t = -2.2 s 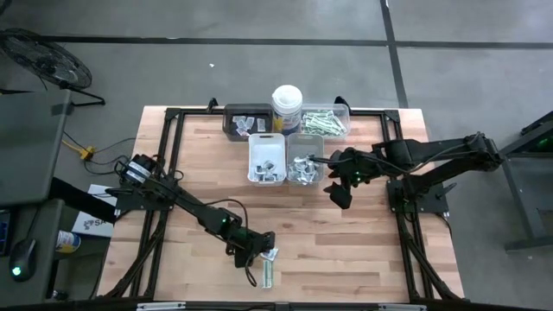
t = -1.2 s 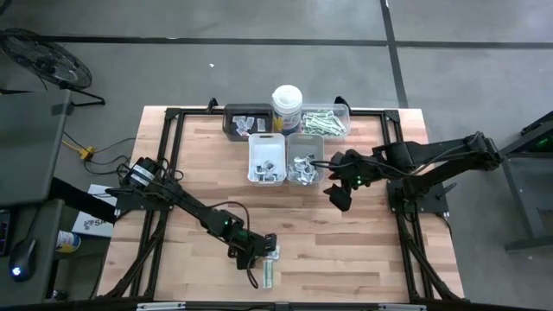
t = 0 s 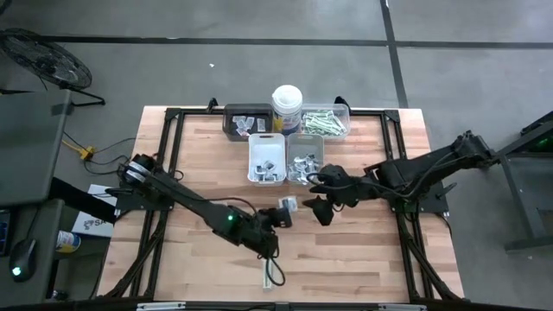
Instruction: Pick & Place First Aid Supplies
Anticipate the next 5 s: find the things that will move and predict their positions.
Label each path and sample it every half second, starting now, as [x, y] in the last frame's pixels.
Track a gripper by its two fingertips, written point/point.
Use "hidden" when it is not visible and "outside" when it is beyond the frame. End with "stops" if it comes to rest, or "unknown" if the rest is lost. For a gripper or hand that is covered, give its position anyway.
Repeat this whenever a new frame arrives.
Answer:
small silver packet: [288, 205] [289, 184] [289, 179] [291, 179] [296, 178] [309, 167] [312, 163] [307, 166] [303, 166] stops
robot's left gripper: [284, 212]/[284, 212] [285, 189]/[285, 189] [286, 185]/[286, 185] [287, 185]/[287, 185] [288, 187]/[287, 187] [269, 177]/[265, 181] [247, 180]/[245, 186] [255, 218]/[253, 224] [258, 231]/[255, 237] [259, 230]/[255, 237] [266, 247]/[258, 261]
robot's right gripper: [305, 203]/[311, 192] [296, 182]/[302, 173] [295, 181]/[298, 172] [295, 182]/[296, 178] [296, 183]/[296, 183] [307, 168]/[307, 168] [319, 158]/[319, 158] [313, 164]/[313, 164] [311, 168]/[311, 167] [313, 170]/[317, 164] [323, 177]/[327, 168]

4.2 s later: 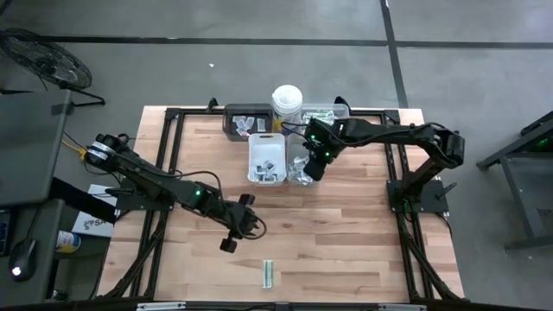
green and white wrapped bandage: [268, 274] [268, 274] [268, 274] [268, 274] [268, 274] [268, 274] hidden hidden hidden hidden [315, 185]
robot's left gripper: [258, 230]/[256, 236] [261, 239]/[255, 250] [272, 253]/[264, 267] [274, 261]/[266, 274] [271, 257]/[265, 270] [260, 264]/[257, 271] [261, 268]/[261, 268] [293, 231]/[293, 231] [307, 190]/[307, 190] [314, 182]/[314, 182] [318, 182]/[318, 182]
robot's right gripper: [310, 169]/[312, 166] [318, 172]/[322, 164] [326, 182]/[330, 173] [335, 194]/[338, 185] [340, 205]/[343, 195] [342, 210]/[345, 200] [342, 210]/[345, 200] [334, 206]/[338, 196] [321, 204]/[323, 193] [316, 193]/[318, 183] [316, 189]/[316, 188]

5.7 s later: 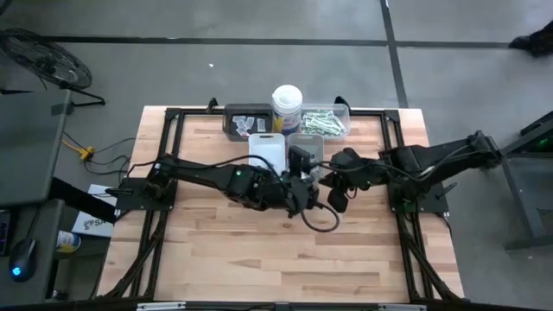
green and white wrapped bandage: [316, 178] [333, 145] [331, 124] [328, 121] stops
robot's left gripper: [316, 164]/[314, 176] [270, 141]/[269, 156] [242, 135]/[243, 149] [239, 151]/[240, 165] [224, 149]/[227, 161] [223, 149]/[226, 160] [224, 152]/[227, 164] [226, 159]/[226, 172] [223, 173]/[222, 186] [216, 172]/[215, 188] [218, 178]/[216, 192]
robot's right gripper: [319, 183]/[319, 183] [330, 156]/[330, 156] [336, 127]/[336, 127] [331, 128]/[331, 128] [329, 124]/[329, 123] [325, 123]/[329, 118] [335, 124]/[339, 117] [338, 148]/[339, 142] [353, 153]/[353, 146] stops

